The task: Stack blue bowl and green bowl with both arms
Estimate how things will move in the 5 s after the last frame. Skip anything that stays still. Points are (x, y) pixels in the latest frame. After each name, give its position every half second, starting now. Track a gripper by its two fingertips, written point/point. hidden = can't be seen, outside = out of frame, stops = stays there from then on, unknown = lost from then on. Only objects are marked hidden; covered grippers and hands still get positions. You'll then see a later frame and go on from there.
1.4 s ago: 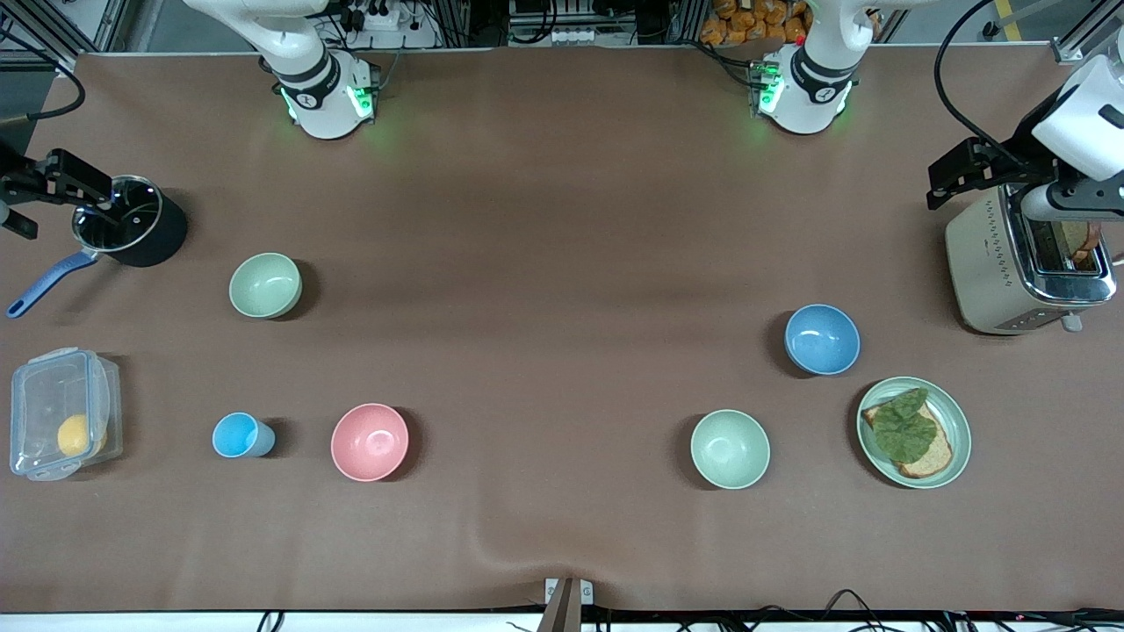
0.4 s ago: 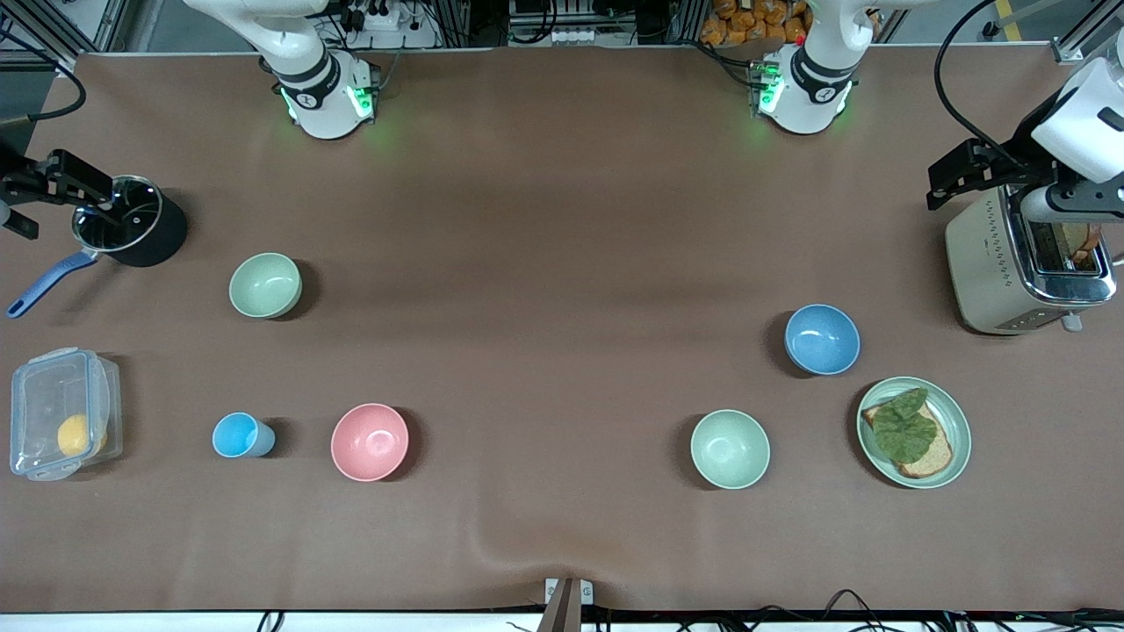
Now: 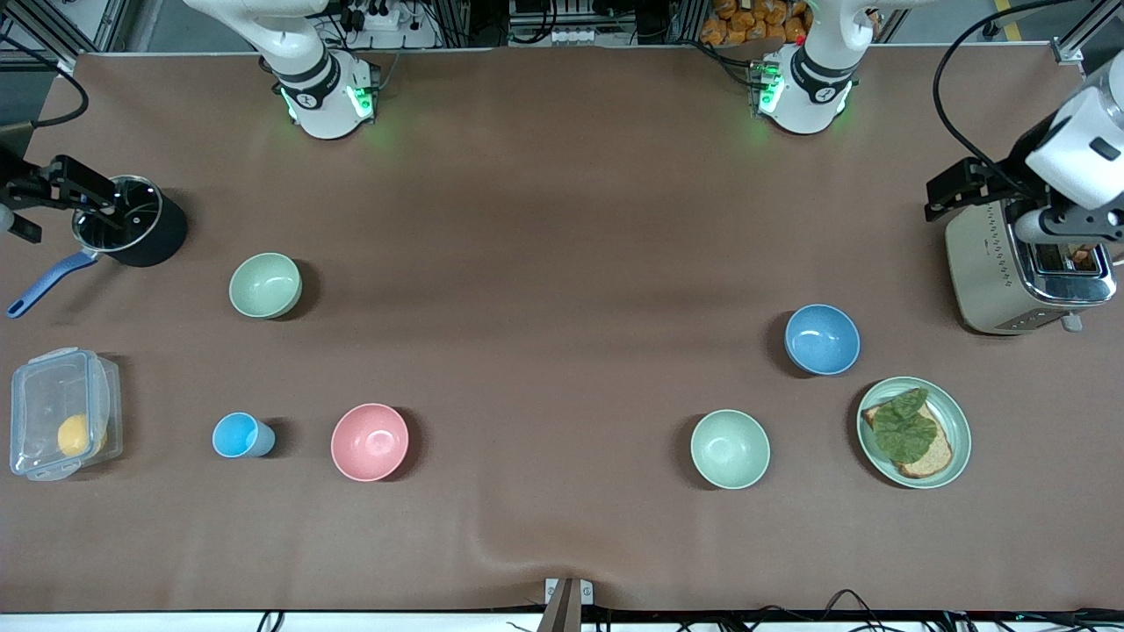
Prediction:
green bowl: (265, 284) (265, 284) (265, 284) (265, 284) (265, 284) (265, 284) (265, 284) (265, 284) (283, 283) (316, 282) (369, 281)
robot's left gripper: (929, 216)/(1002, 217) (972, 252)/(1038, 243) (920, 318)/(975, 309) (860, 333)/(911, 327) (846, 338)/(894, 331) (834, 340)/(880, 333) (828, 340)/(872, 333) (824, 338)/(864, 332) (837, 337)/(845, 335) (843, 339)/(846, 338) (853, 349)/(856, 349)
robot's right gripper: (44, 236)/(120, 223) (52, 260)/(123, 249) (81, 267)/(144, 258) (135, 280)/(189, 271) (162, 277)/(210, 269) (181, 282)/(226, 275) (201, 291)/(236, 286) (232, 290)/(234, 290) (241, 284)/(243, 284) (272, 283)/(274, 283) (337, 278)/(339, 279)

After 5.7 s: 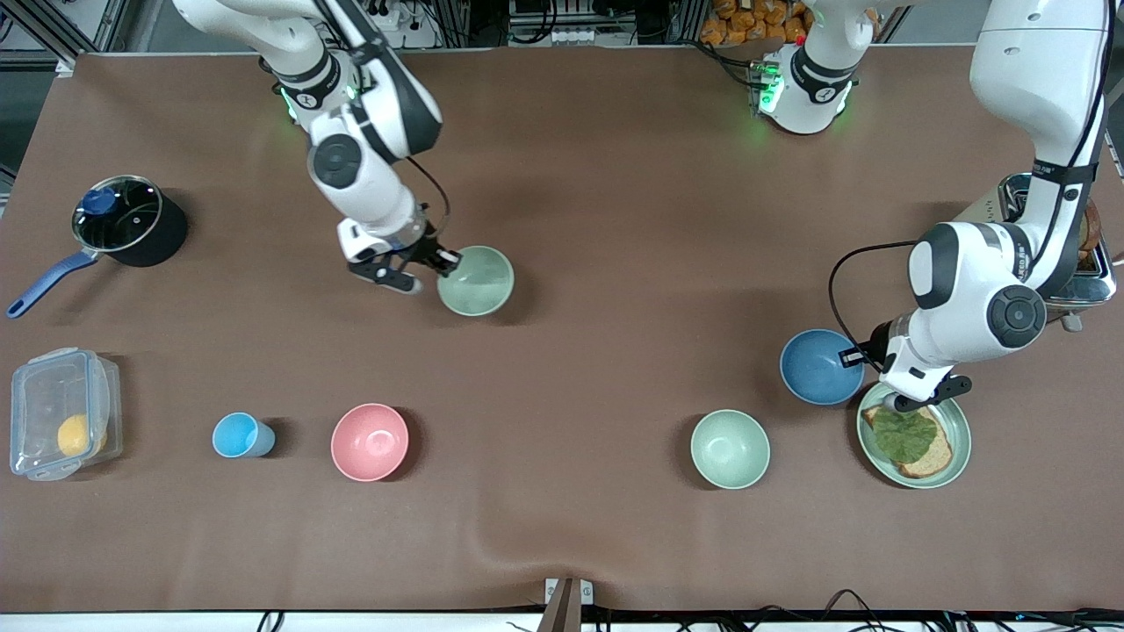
green bowl: (474, 281) (525, 283) (539, 284) stops
blue bowl: (820, 365) (820, 365) (785, 365) (746, 358) (698, 343) (639, 317) (593, 299) (548, 280) stops
robot's left gripper: (848, 357)/(851, 356) (847, 358)/(850, 357) (812, 353)/(815, 352) (769, 342)/(772, 340) (728, 327)/(730, 325) (665, 299)/(668, 298) (614, 278)/(616, 276) (578, 264)/(581, 263) (568, 262)/(571, 261) (560, 266)/(567, 262) (544, 280)/(582, 265)
robot's right gripper: (444, 273)/(446, 273) (495, 272)/(497, 273) (510, 273)/(512, 274) (502, 273)/(522, 283) (479, 277)/(510, 305) (485, 279)/(500, 317) (491, 286)/(499, 327) stops

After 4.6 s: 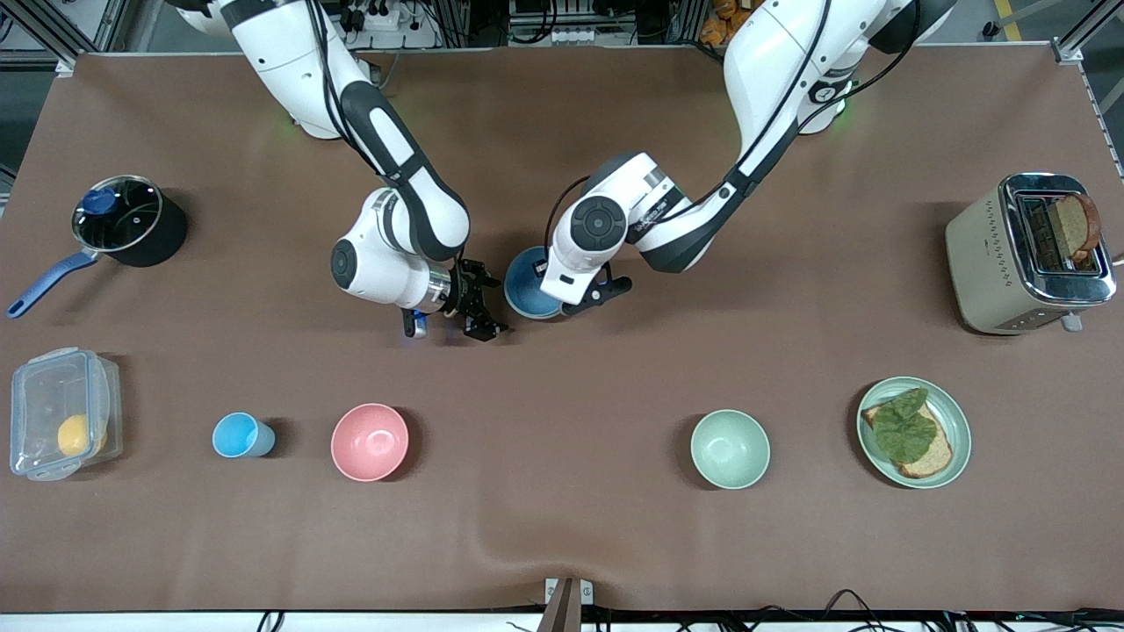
robot's left gripper: (556, 267)/(570, 261) (544, 283)/(587, 267) (609, 303)/(659, 290) (741, 318)/(798, 305) (845, 320)/(906, 307) (904, 264)/(969, 252) (909, 228)/(981, 223) (927, 213)/(1003, 211) (915, 212)/(990, 212) stops
robot's right gripper: (498, 286)/(505, 327) (490, 283)/(501, 323) (441, 279)/(458, 318) (387, 266)/(410, 305) (309, 256)/(336, 295) (243, 245)/(277, 284) (197, 249)/(236, 286) (152, 244)/(198, 276) (102, 233)/(153, 259) (78, 251)/(139, 265) (72, 233)/(134, 247)

